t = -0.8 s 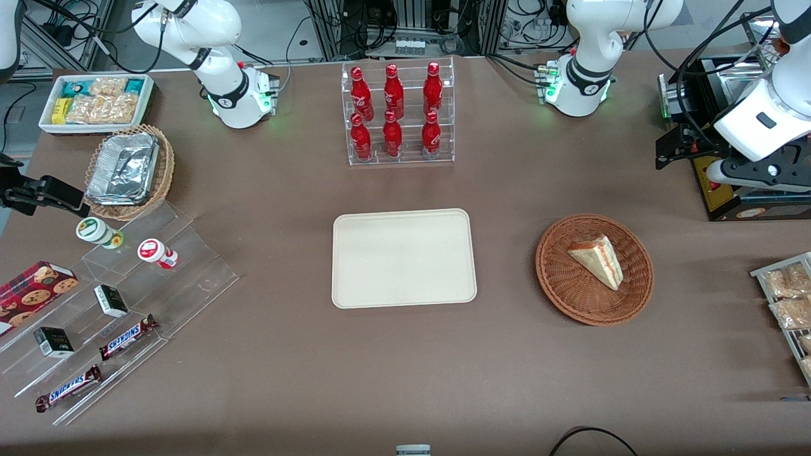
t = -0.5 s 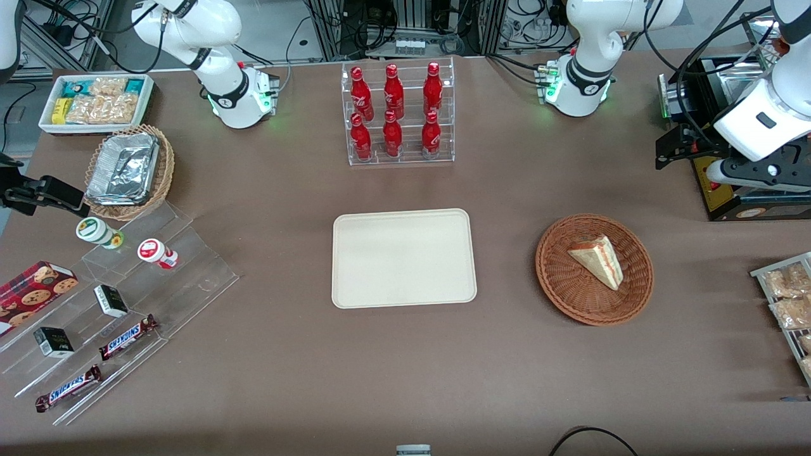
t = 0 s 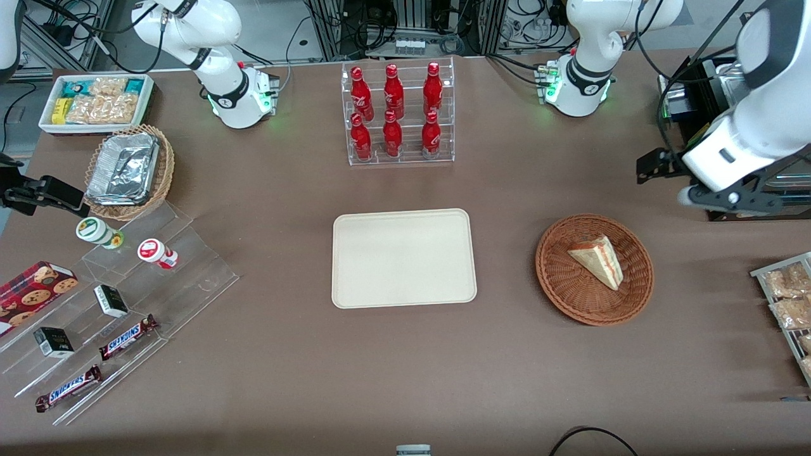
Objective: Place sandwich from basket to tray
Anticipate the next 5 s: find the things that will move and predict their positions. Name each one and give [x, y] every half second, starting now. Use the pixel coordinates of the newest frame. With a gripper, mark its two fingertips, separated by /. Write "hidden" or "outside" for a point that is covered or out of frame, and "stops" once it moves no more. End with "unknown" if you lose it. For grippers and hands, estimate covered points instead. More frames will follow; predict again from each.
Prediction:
triangular sandwich: [599, 260] [599, 260] [599, 260] [599, 260] [599, 260] [599, 260] [599, 260] [599, 260] [604, 255] [586, 253] [534, 254]
gripper: [641, 180]/[689, 186] [615, 206]/[657, 211] [601, 225]/[640, 228] [596, 243]/[631, 232] [595, 254]/[623, 233] [594, 253]/[621, 232] [587, 258]/[612, 237] [591, 257]/[606, 243] [600, 248]/[605, 243] [593, 240]/[598, 236] [533, 240]/[539, 237]

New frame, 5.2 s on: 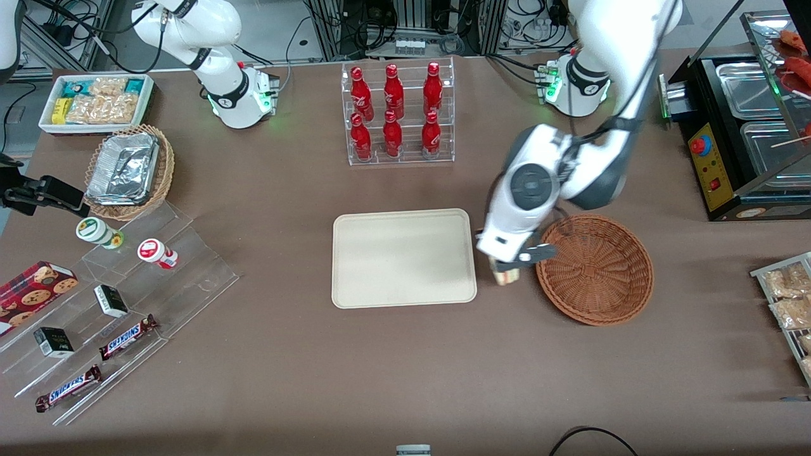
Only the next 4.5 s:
triangular sandwich: [503, 256] [450, 255] [423, 255] [413, 256] stops
gripper: [497, 240]/[503, 238] [443, 240]/[449, 239] [418, 238]/[424, 238] [407, 239]/[413, 238] [404, 243]/[412, 241] [387, 249]/[417, 244] [384, 241]/[420, 234] [418, 239]/[457, 234] [490, 240]/[533, 239] [561, 226]/[606, 228]

